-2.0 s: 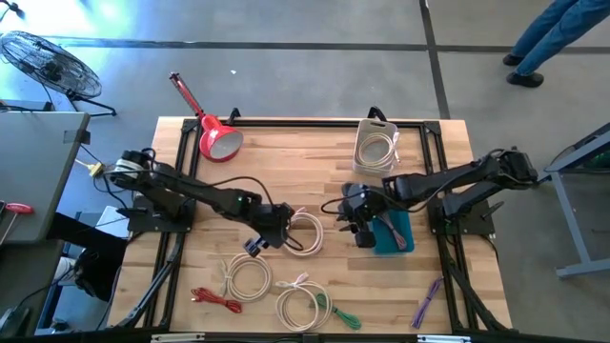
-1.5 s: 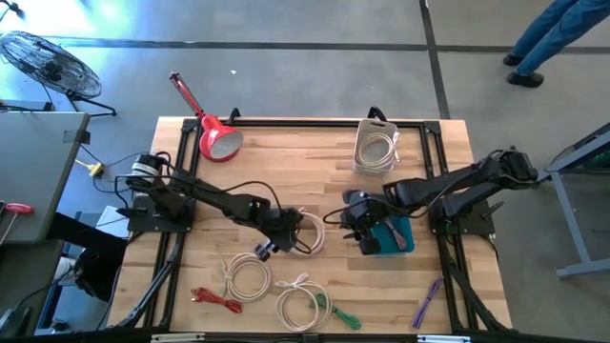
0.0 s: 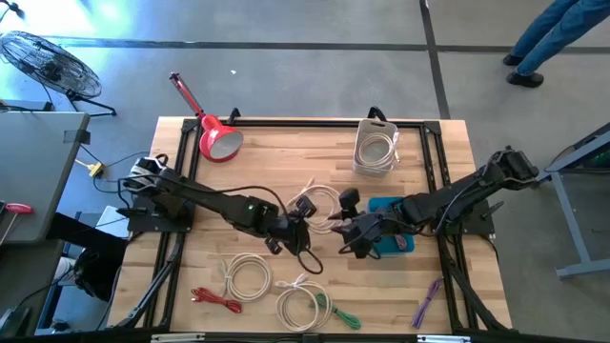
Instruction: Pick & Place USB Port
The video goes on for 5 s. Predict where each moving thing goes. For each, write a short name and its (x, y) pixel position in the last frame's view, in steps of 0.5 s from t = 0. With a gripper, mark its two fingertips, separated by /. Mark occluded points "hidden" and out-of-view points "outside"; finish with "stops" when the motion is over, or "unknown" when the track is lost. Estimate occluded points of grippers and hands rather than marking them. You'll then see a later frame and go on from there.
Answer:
white coiled cable: (317, 209) (317, 205) (316, 205) (315, 205) (315, 205) (315, 205) (319, 205) (323, 205) (327, 206) (332, 201) (361, 164)
robot's left gripper: (308, 224)/(308, 224) (306, 221)/(306, 221) (309, 220)/(309, 220) (313, 219)/(313, 219) (313, 219)/(313, 219) (312, 219)/(312, 219) (312, 220)/(312, 220) (313, 219)/(312, 220) (314, 214)/(311, 219) (315, 199)/(311, 207) (303, 182)/(299, 190)
robot's right gripper: (331, 229)/(328, 220) (332, 235)/(328, 226) (330, 229)/(326, 220) (325, 231)/(322, 223) (324, 228)/(322, 221) (325, 225)/(323, 219) (329, 227)/(327, 220) (329, 223)/(329, 222) (331, 223)/(331, 223) (335, 218)/(335, 217) (357, 177)/(357, 177)

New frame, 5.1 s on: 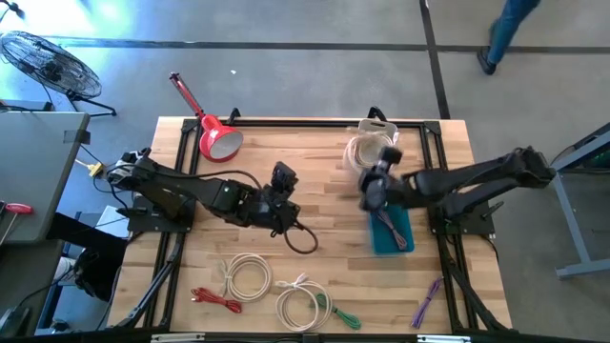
white coiled cable: (368, 155) (378, 142) (377, 151) (377, 152) stops
robot's left gripper: (298, 179)/(295, 187) (281, 176)/(278, 184) (280, 177)/(277, 186) (279, 178)/(276, 187) (279, 181)/(276, 190) (274, 187)/(271, 195) (251, 228)/(247, 237) (236, 274)/(232, 284) (228, 294)/(229, 305) (217, 304)/(215, 315) (222, 298)/(220, 309)
robot's right gripper: (361, 168)/(361, 167) (375, 150)/(375, 149) (373, 160)/(373, 160) (370, 165)/(371, 162) (366, 170)/(370, 160) (367, 165)/(371, 156) (360, 181)/(363, 171) (355, 190)/(356, 180) (350, 191)/(350, 180) (351, 204)/(350, 193) (352, 209)/(350, 198)

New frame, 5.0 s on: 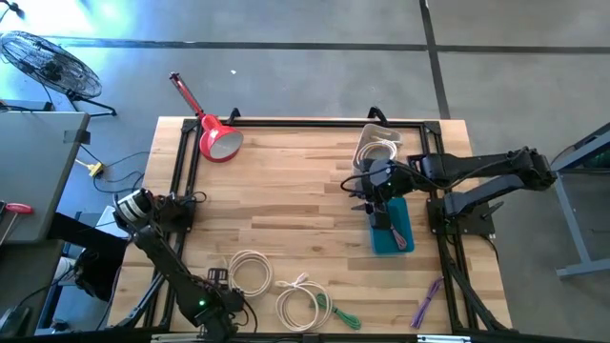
white coiled cable: (249, 273) (249, 270) (250, 269) (250, 269) (257, 257) (269, 236) (272, 232) stops
red bundled cable: hidden (215, 277) (216, 278) (217, 278) (226, 271) (239, 260) (270, 230) (275, 225) stops
robot's left gripper: (222, 298)/(220, 309) (218, 280)/(217, 290) (222, 279)/(221, 289) (224, 281)/(223, 291) (230, 282)/(229, 284) (251, 257)/(251, 258) (285, 228)/(285, 229) stops
robot's right gripper: (352, 209)/(350, 198) (349, 208)/(347, 197) (348, 207)/(346, 196) (348, 208)/(346, 196) (347, 208)/(346, 197) (332, 203)/(329, 191) (333, 224)/(328, 212) (329, 234)/(323, 224) (302, 215)/(300, 206) (301, 220)/(299, 212) (302, 229)/(300, 221)

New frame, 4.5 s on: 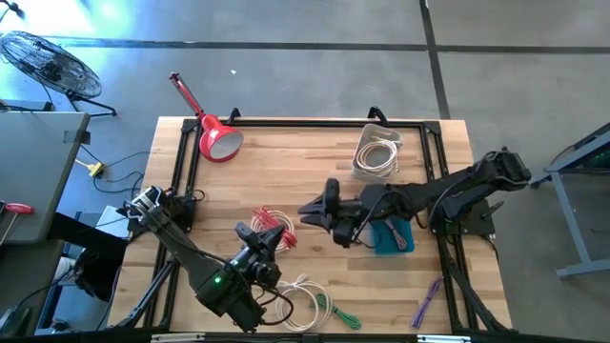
red bundled cable: (275, 227) (277, 226) (279, 225) (285, 223) (294, 218) (294, 220) (294, 220) (300, 206) (315, 170) (370, 146) (386, 198)
robot's left gripper: (284, 227)/(284, 228) (284, 228)/(285, 229) (285, 228)/(285, 229) (295, 218)/(295, 219) (301, 217)/(301, 218) (301, 218)/(301, 219) (301, 219)/(301, 220) (301, 217)/(301, 221) (299, 214)/(299, 223) (293, 215)/(292, 225) (291, 217)/(290, 227)
robot's right gripper: (301, 220)/(299, 212) (302, 229)/(300, 221) (304, 239)/(302, 233) (302, 233)/(300, 226) (303, 232)/(300, 225) (304, 233)/(301, 226) (304, 234)/(302, 229) (303, 227)/(303, 226) (317, 183)/(317, 182) (369, 144)/(370, 142) (386, 194)/(387, 193)

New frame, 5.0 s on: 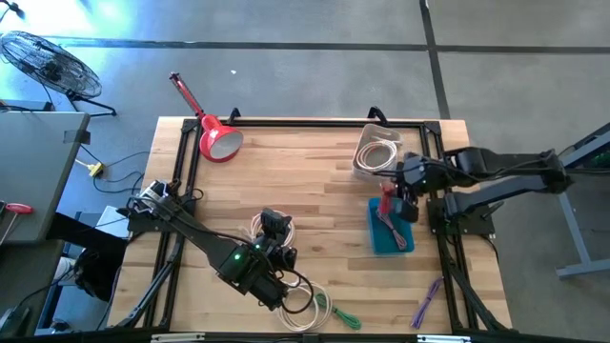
white coiled cable: (273, 232) (273, 232) (273, 232) (273, 232) (273, 232) (273, 232) (273, 232) (278, 228) (286, 222) (294, 216) (308, 224)
red bundled cable: (386, 198) (387, 210) (388, 222) (388, 230) stops
robot's left gripper: (291, 217)/(290, 227) (291, 217)/(290, 227) (291, 220)/(290, 231) (288, 223)/(286, 234) (285, 229)/(284, 241) (273, 244)/(271, 257) (270, 245)/(267, 257) (267, 243)/(264, 254) (269, 246)/(267, 250) (287, 227)/(286, 229) (310, 246)/(310, 249)
robot's right gripper: (386, 194)/(387, 193) (396, 217)/(396, 216) (388, 229)/(389, 228) (393, 231)/(396, 224) (387, 223)/(390, 210) (355, 240)/(351, 226) (357, 248)/(351, 235) (359, 254)/(353, 240) (358, 254)/(352, 240) (360, 257)/(352, 244) (349, 257)/(342, 245)

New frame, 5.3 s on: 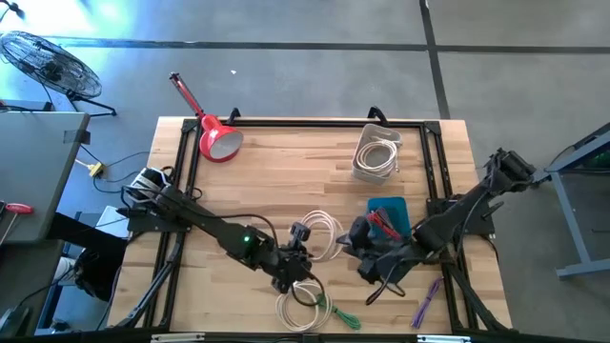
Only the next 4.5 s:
white coiled cable: (319, 235) (319, 235) (319, 235) (324, 218) (347, 179) (376, 151) (380, 153) stops
robot's left gripper: (314, 256)/(313, 258) (313, 257)/(312, 259) (316, 251)/(312, 261) (313, 236)/(312, 247) (305, 239)/(304, 249) (304, 241)/(303, 251) (303, 247)/(302, 258) (302, 243)/(301, 254) (301, 242)/(300, 252) (298, 242)/(297, 252)
robot's right gripper: (343, 250)/(338, 241) (334, 250)/(331, 246) (330, 242)/(330, 241) (335, 227)/(335, 226) (356, 187)/(356, 186) (383, 148)/(383, 146) (388, 158)/(388, 156) (385, 167)/(385, 164) (384, 172)/(386, 158) (371, 196)/(373, 180)

